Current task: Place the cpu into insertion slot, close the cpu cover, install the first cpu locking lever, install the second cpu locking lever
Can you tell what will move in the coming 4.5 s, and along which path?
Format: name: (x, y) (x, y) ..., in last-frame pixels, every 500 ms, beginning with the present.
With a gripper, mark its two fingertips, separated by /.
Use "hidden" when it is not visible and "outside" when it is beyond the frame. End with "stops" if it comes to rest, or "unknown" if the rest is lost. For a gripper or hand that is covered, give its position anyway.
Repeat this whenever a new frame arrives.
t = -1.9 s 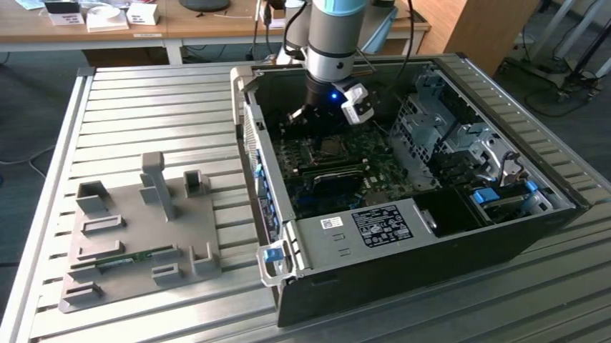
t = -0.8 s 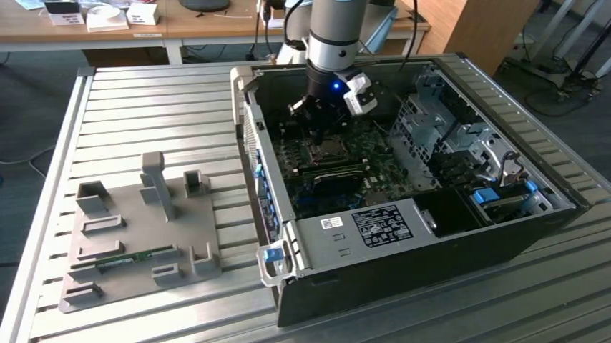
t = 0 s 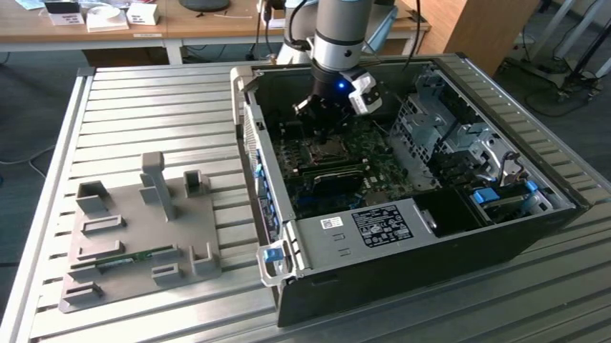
gripper: (324, 139)/(324, 139) (328, 139)/(328, 139) (330, 139)/(329, 139) (331, 138)/(331, 138) (331, 138)/(331, 138) (334, 138)/(334, 138) (335, 138)/(335, 138) (336, 137)/(335, 137) stops

